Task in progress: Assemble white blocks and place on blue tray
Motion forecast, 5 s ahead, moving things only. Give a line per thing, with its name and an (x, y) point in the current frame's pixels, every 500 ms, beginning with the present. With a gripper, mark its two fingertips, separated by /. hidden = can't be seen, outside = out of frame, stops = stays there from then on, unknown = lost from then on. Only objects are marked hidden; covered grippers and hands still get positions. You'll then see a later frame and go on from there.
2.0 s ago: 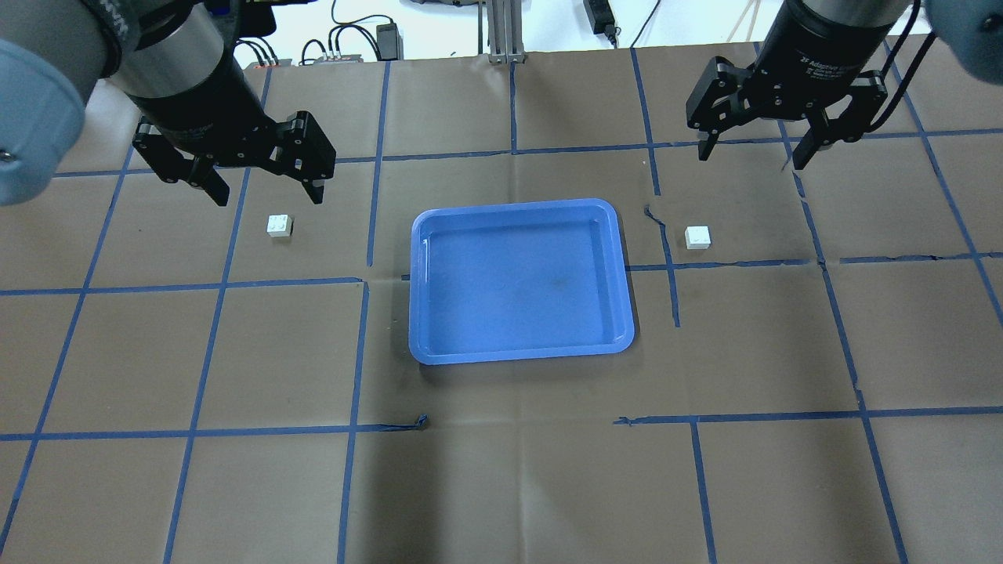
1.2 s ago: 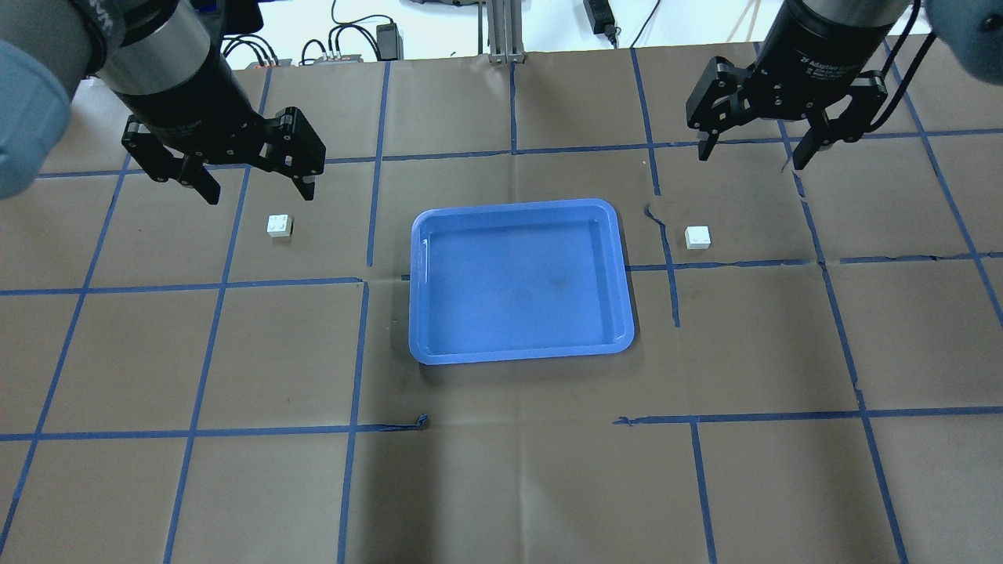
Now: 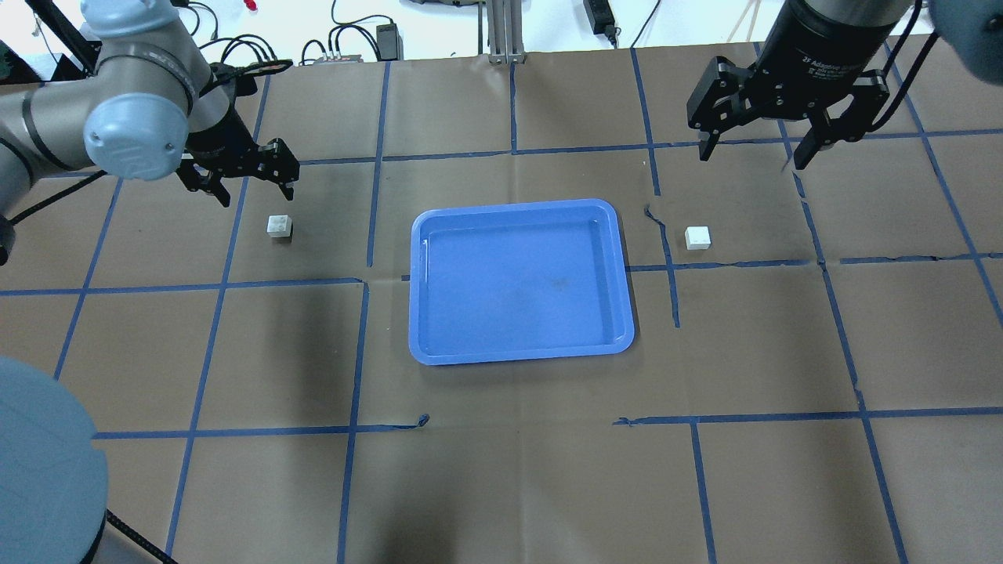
white block: (279, 226) (279, 226) (279, 226) (287, 224) (310, 219) (389, 238) hidden hidden hidden hidden hidden
robot's left gripper: (229, 203)/(287, 195) (251, 221)/(302, 216) (261, 229)/(305, 225) (272, 224)/(291, 222) (306, 221)/(324, 225) (389, 230)/(401, 244) (467, 240)/(470, 259) (501, 272)/(500, 291) (515, 284)/(514, 306) (516, 266)/(516, 308) (467, 223)/(473, 275)
robot's right gripper: (705, 155)/(792, 163) (708, 155)/(794, 157) (721, 157)/(800, 144) (753, 160)/(818, 134) (798, 168)/(821, 118) (801, 164)/(790, 111) (771, 180)/(752, 130) (736, 218)/(720, 171) (716, 246)/(704, 200) (709, 259)/(696, 213) (707, 258)/(695, 216)

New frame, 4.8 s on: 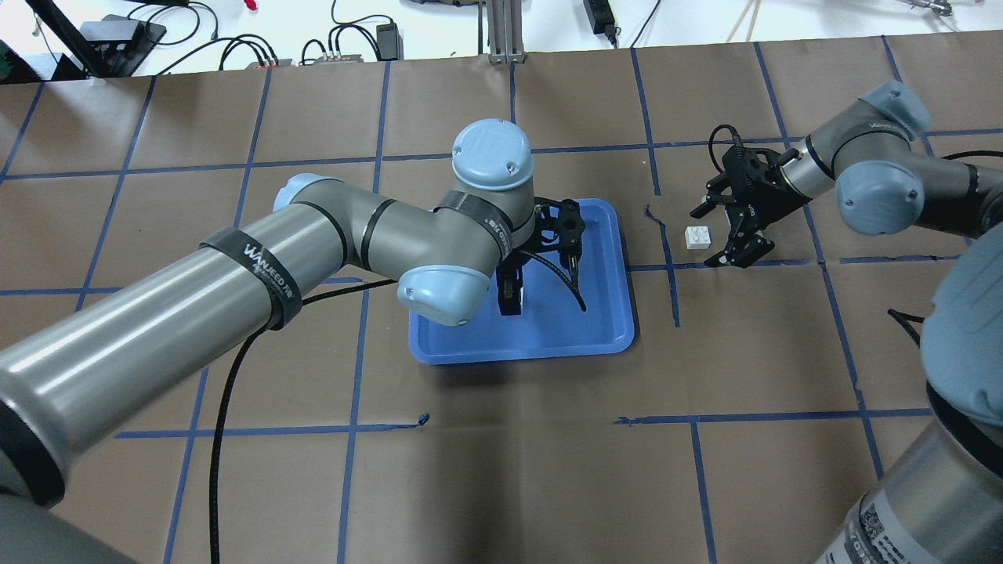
white block: (697, 237) (697, 237) (702, 217) (684, 206) (657, 207) (599, 232) (547, 266) (542, 284) stops
robot's left gripper: (492, 238)/(497, 287) (415, 205)/(425, 266) (311, 189)/(360, 239) (214, 196)/(297, 206) (179, 192)/(266, 193) (173, 189)/(260, 188) stops
robot's right gripper: (707, 261)/(695, 217) (703, 250)/(695, 218) (703, 230)/(699, 213) (707, 200)/(704, 181) (648, 220)/(648, 200) (580, 251)/(582, 230) (545, 279)/(546, 258) (542, 297)/(543, 277) stops

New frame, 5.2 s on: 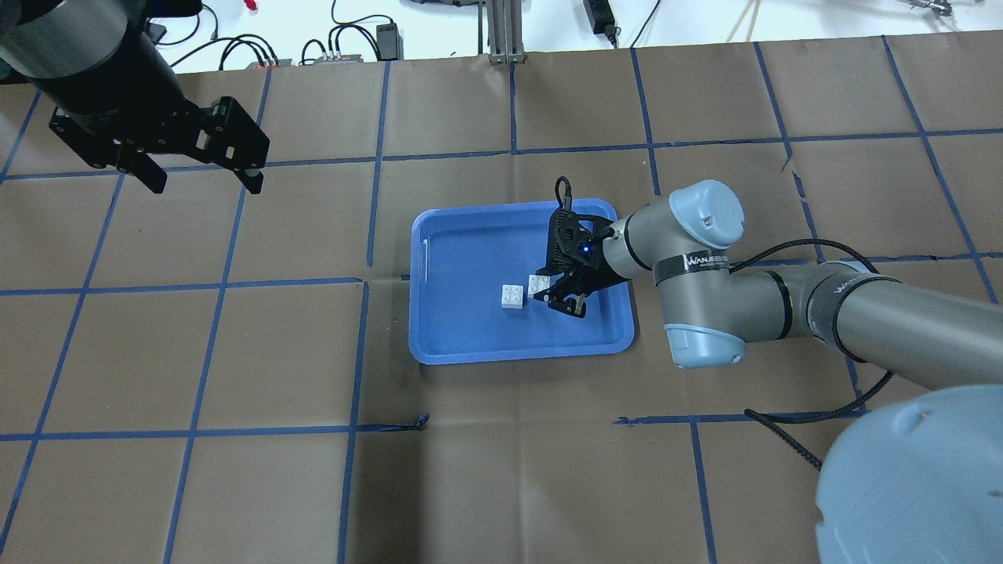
robot's right gripper: (539, 295)/(541, 275) (537, 296)/(539, 276) (535, 300)/(537, 280) (534, 302)/(536, 283) (533, 305)/(535, 286) (532, 310)/(534, 290) (531, 308)/(533, 289) (531, 308)/(533, 289) (531, 310)/(533, 287) (530, 312)/(534, 283) (542, 303)/(550, 251)

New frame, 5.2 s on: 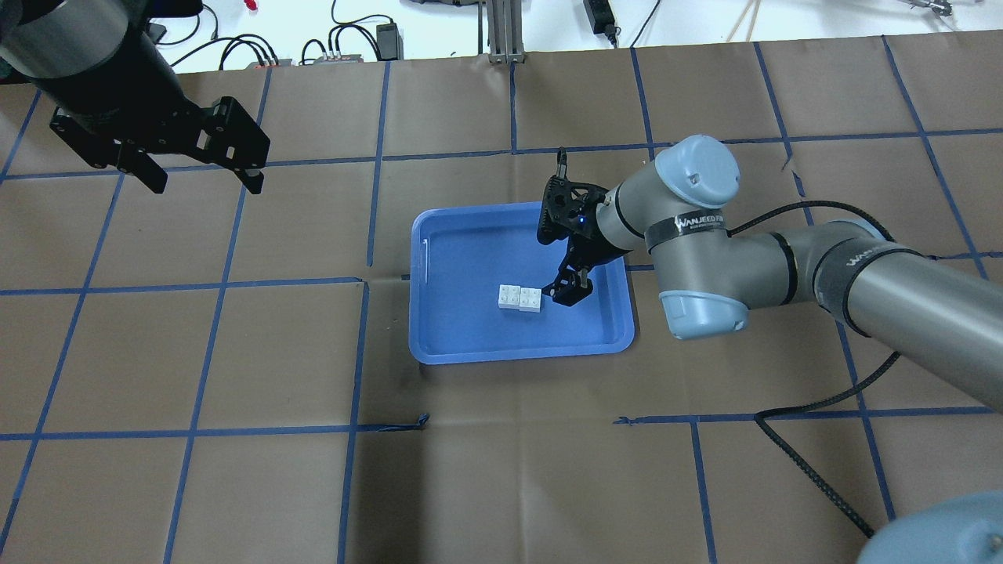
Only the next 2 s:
robot's right gripper: (548, 292)/(556, 241) (595, 246)/(614, 198) (669, 182)/(721, 147) (708, 155)/(792, 149) (707, 156)/(796, 159)

